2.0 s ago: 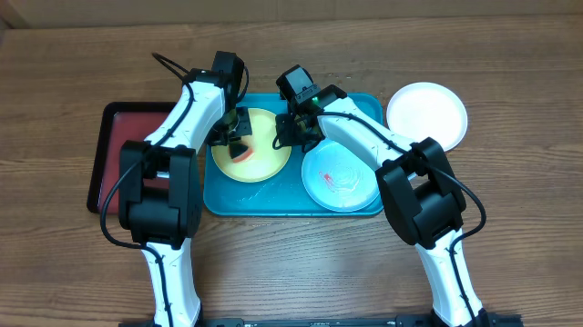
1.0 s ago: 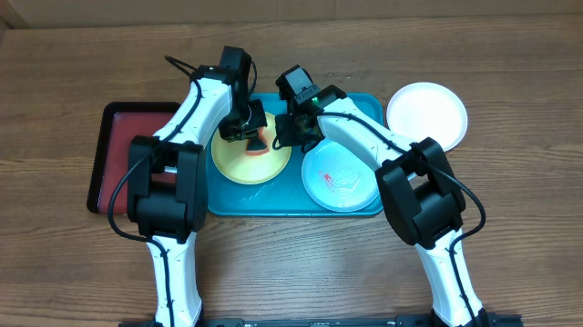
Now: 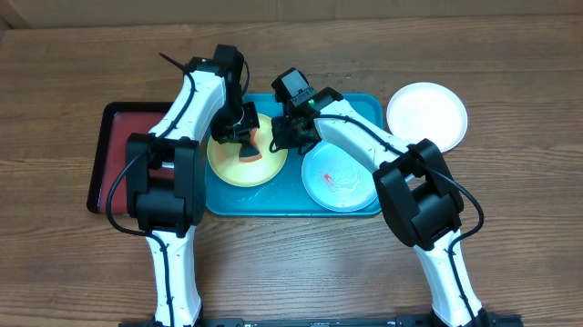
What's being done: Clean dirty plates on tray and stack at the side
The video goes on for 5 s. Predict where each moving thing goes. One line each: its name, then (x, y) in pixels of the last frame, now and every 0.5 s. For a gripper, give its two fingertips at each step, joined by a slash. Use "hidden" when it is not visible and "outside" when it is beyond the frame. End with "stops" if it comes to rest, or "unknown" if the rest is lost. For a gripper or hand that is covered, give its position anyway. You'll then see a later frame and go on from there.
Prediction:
red and green sponge: (249, 148) (220, 155) (165, 138) (156, 159) (150, 172) stops
yellow plate: (247, 150) (247, 150) (247, 150) (251, 150) (255, 135) (259, 87) (299, 82) (385, 85) (429, 109) (425, 116) (425, 116)
robot's left gripper: (246, 139)/(246, 139) (207, 153)/(207, 153) (155, 133)/(155, 133) (142, 163)/(142, 163) stops
robot's right gripper: (287, 140)/(287, 140) (287, 140)/(287, 140) (287, 140)/(287, 140) (289, 141)/(289, 141) (294, 125)/(294, 125) (297, 80)/(297, 80) (308, 82)/(308, 82) (425, 93)/(425, 93) (478, 118)/(481, 120) (403, 112)/(422, 115) (364, 146)/(385, 138)

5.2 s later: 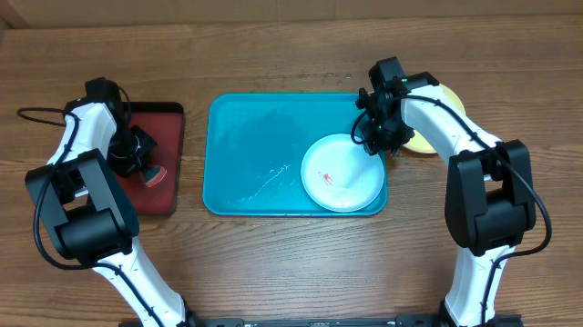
red and green sponge: (150, 172) (150, 172) (150, 170) (149, 163) (145, 156) (148, 162) (164, 135) (227, 134) (278, 149) (271, 161) (257, 153)
light blue plate: (343, 173) (330, 168) (303, 161) (277, 165) (276, 164) (274, 159) stops
robot's left gripper: (144, 167)/(144, 167) (144, 167)/(144, 167) (144, 163)/(144, 162) (143, 159)/(143, 159) (143, 155)/(143, 154) (134, 148)/(135, 148) (163, 125)/(163, 125) (232, 121)/(232, 120) (277, 139)/(278, 139) (263, 155)/(263, 155) (259, 136)/(259, 136)
robot's right gripper: (368, 151)/(383, 145) (367, 161)/(377, 157) (332, 152)/(332, 152) (315, 155)/(317, 154) (314, 152)/(317, 152) stops

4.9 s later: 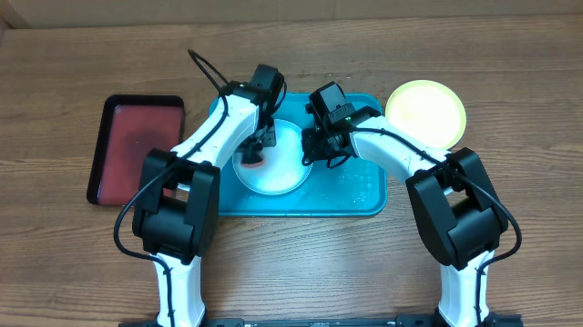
red and green sponge: (251, 153) (279, 152) (261, 157) (265, 152) (279, 157) (280, 162) (286, 160) (247, 166) (236, 125) (148, 141) (156, 150)
robot's left gripper: (249, 143)/(250, 143) (277, 144)/(277, 144) (240, 153)/(240, 153) (280, 138)/(280, 138) (281, 152)/(281, 152) (250, 147)/(250, 147) (285, 153)/(286, 153) (241, 157)/(241, 157) (222, 114)/(222, 114) (143, 134)/(143, 133) (148, 145)/(152, 142)

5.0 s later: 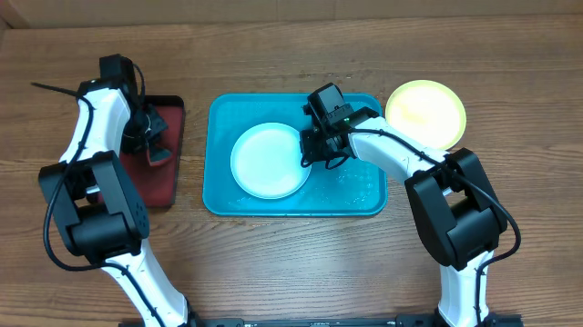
light blue plate: (271, 161) (271, 161) (281, 143) (313, 122) (318, 105) (320, 112) (352, 112) (427, 95) (433, 105) (424, 115) (424, 115)
robot's left gripper: (148, 145)/(152, 142) (134, 156)/(157, 141) (128, 161)/(163, 138) stops
robot's right gripper: (310, 152)/(310, 152) (311, 152)/(311, 152) (326, 132)/(326, 132) (353, 106)/(353, 106) (335, 96)/(335, 96) (336, 100)/(336, 100) (396, 105)/(396, 105) (463, 116)/(463, 116) (466, 128)/(466, 128) (440, 128)/(457, 141) (427, 130)/(453, 143)

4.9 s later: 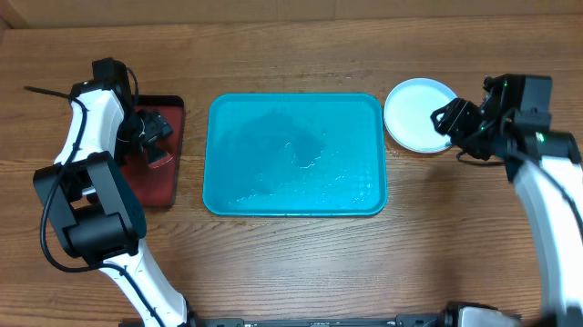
robot's right gripper: (431, 120)/(452, 132) (392, 178)/(436, 189) (389, 183)/(433, 193) (388, 175)/(432, 182) (398, 190)/(439, 182) (407, 189)/(447, 181) (418, 183)/(461, 176) (425, 183)/(468, 183) stops

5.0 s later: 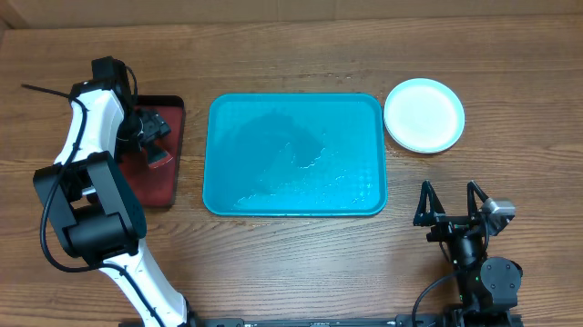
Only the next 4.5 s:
robot's left gripper: (124, 159)/(159, 137) (115, 151)/(156, 127) (134, 169)/(183, 151) (139, 187)/(187, 171) (149, 193)/(196, 185) (141, 197)/(189, 189) stops

